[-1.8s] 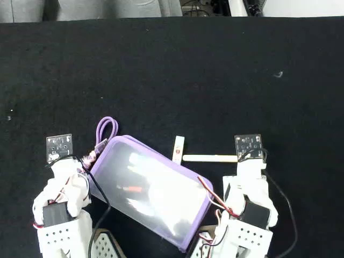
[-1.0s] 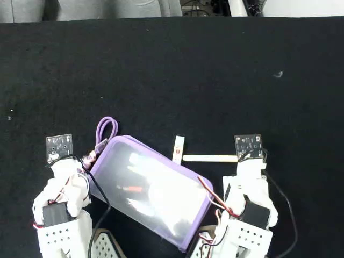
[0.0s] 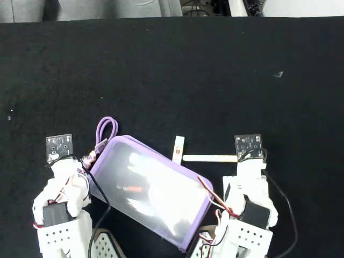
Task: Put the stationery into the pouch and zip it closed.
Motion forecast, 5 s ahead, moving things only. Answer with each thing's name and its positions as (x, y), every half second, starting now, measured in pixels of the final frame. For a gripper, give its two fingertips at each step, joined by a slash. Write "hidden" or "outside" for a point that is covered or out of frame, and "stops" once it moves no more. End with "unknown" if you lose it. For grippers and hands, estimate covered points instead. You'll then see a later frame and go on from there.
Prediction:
purple mesh zipper pouch: (151, 192) (151, 192) (151, 192) (151, 192) (152, 192) (155, 193) (157, 193) stops
left gripper: (78, 178)/(85, 178) (78, 178)/(85, 178) (78, 178)/(85, 178) (78, 178)/(85, 178) (79, 178)/(86, 178) (82, 177)/(91, 178) (85, 176)/(96, 178) (87, 176)/(98, 178) (89, 175)/(101, 177) (94, 169)/(105, 179) (97, 166)/(107, 180)
right gripper: (240, 172)/(234, 172) (240, 172)/(234, 172) (240, 172)/(235, 172) (241, 170)/(235, 171) (240, 168)/(235, 171) (241, 168)/(235, 171) (242, 167)/(236, 171) (239, 161)/(232, 164) (234, 153)/(227, 155) (232, 154)/(225, 156) (230, 154)/(224, 157)

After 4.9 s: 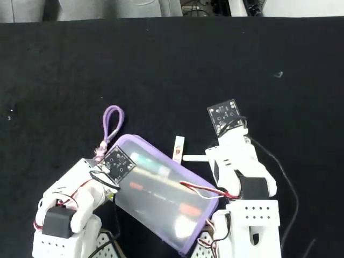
purple mesh zipper pouch: (160, 192) (157, 193) (155, 193) (157, 192) (171, 179) (174, 176) (169, 177) (162, 180) (160, 181) stops
left gripper: (97, 165)/(109, 180) (96, 169)/(96, 178) (93, 171)/(89, 177) (95, 169)/(92, 175) (107, 138)/(121, 157) (90, 123)/(117, 128) (51, 142)/(71, 135) (9, 168)/(17, 150) (0, 176)/(4, 155) (0, 180)/(2, 157) (0, 180)/(2, 157)
right gripper: (230, 154)/(224, 157) (230, 154)/(224, 157) (229, 153)/(223, 156) (230, 151)/(223, 153) (231, 149)/(224, 152) (235, 145)/(229, 147) (196, 131)/(187, 136) (146, 115)/(134, 124) (133, 108)/(121, 116) (131, 104)/(118, 110) (139, 97)/(129, 101)

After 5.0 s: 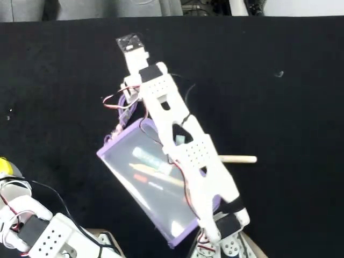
right gripper: (139, 97)/(129, 101) (138, 99)/(126, 104) (136, 102)/(123, 108) (133, 102)/(118, 109) (127, 106)/(118, 110) (126, 109)/(120, 112) (143, 96)/(134, 99) (158, 82)/(145, 87) (128, 102)/(113, 108) (121, 108)/(113, 111) (137, 95)/(132, 97)

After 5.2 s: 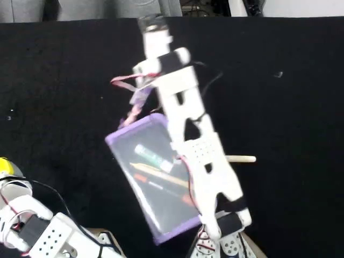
purple mesh zipper pouch: (160, 177) (162, 164) (194, 124) (194, 124) (194, 124) (194, 124) (194, 124) (195, 124) (206, 109) (219, 84) (218, 58)
right gripper: (149, 86)/(144, 87) (232, 61)/(226, 60) (286, 81)/(281, 78) (289, 92)/(282, 90) (295, 86)/(285, 88) (288, 88)/(281, 99) (271, 94)/(270, 108) (257, 98)/(257, 104) (264, 78)/(263, 83) (271, 44)/(270, 49) (260, 9)/(258, 14)

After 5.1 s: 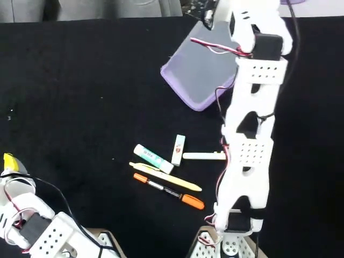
purple mesh zipper pouch: (216, 54) (220, 17) (218, 35) (192, 53) (164, 71) (151, 93) (158, 108) (180, 113) (181, 107) stops
left gripper: (0, 175)/(5, 153) (0, 175)/(5, 153) (0, 175)/(5, 153) (0, 175)/(5, 153) (0, 175)/(5, 153) (0, 175)/(5, 153) (0, 175)/(5, 153) (0, 170)/(10, 150) (33, 142)/(67, 135) (83, 138)/(113, 143) (132, 134)/(159, 150)
right gripper: (255, 3)/(253, 9) (251, 1)/(249, 5) (224, 18)/(223, 23) (192, 39)/(189, 43) (161, 66)/(157, 71) (136, 101)/(132, 105) (148, 122)/(144, 126) (181, 145)/(177, 149) (185, 141)/(181, 145) (185, 139)/(181, 143) (184, 138)/(180, 142)

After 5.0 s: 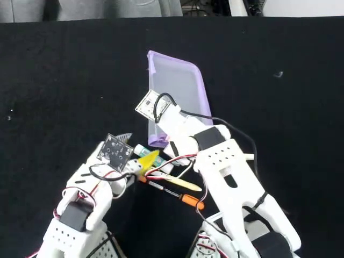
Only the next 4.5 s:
purple mesh zipper pouch: (181, 104) (181, 104) (181, 104) (181, 104) (181, 104) (181, 104) (181, 103) (181, 101) (181, 98) (183, 93)
left gripper: (132, 134)/(159, 150) (131, 130)/(159, 146) (125, 131)/(155, 144) (123, 133)/(153, 144) (127, 133)/(155, 145) (131, 132)/(157, 147) (133, 129)/(156, 144) (134, 125)/(156, 140) (137, 122)/(156, 136) (142, 119)/(159, 130)

